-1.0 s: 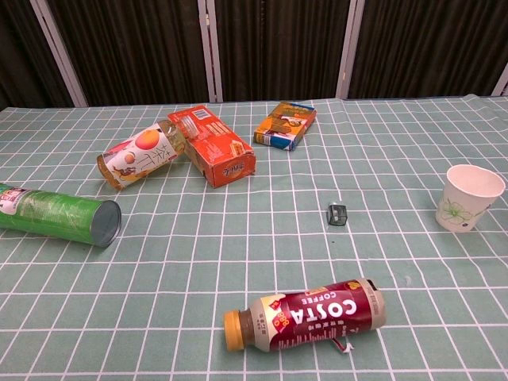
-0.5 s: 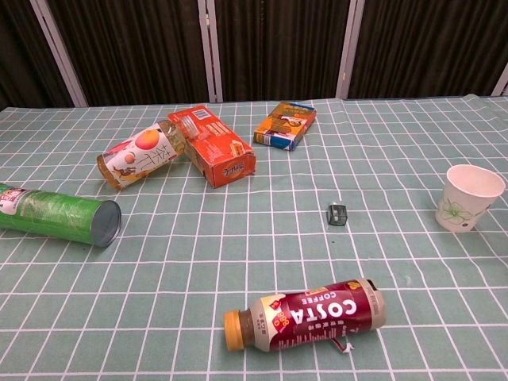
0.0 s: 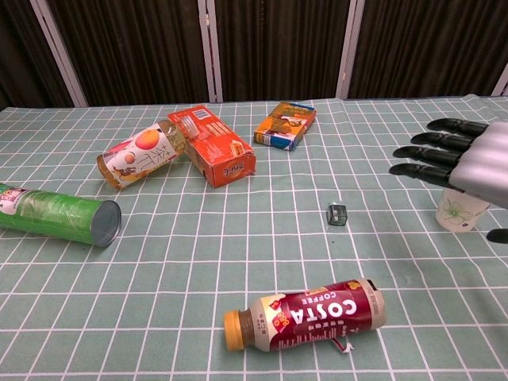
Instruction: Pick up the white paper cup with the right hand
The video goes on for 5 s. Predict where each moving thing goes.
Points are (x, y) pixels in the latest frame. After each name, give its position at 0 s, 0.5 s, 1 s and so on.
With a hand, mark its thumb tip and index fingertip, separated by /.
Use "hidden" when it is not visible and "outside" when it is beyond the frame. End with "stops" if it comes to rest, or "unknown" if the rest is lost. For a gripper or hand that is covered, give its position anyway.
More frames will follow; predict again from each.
white paper cup with flower print: (468, 198) (468, 198) (468, 198) (457, 193) (418, 195) (414, 210) (415, 211) (415, 211) (415, 211) (407, 209) (372, 171)
five-fingered robot hand: (487, 236)/(390, 171) (493, 231)/(396, 190) (483, 222)/(415, 192) (465, 210)/(419, 187) (422, 214)/(391, 185) (418, 233)/(371, 176) (441, 251)/(367, 186) (441, 257)/(356, 209) (433, 245)/(364, 207) (415, 233)/(362, 203) (369, 192)/(337, 155)

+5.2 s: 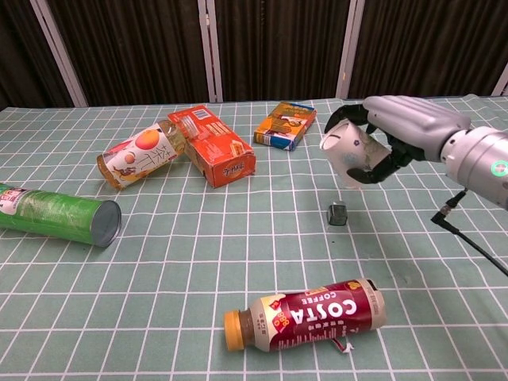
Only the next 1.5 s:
white paper cup with flower print: (355, 153) (331, 160) (330, 182) (333, 190)
five-fingered robot hand: (348, 172)/(325, 132) (317, 172)/(307, 137) (317, 194)/(308, 154) (321, 206)/(310, 148)

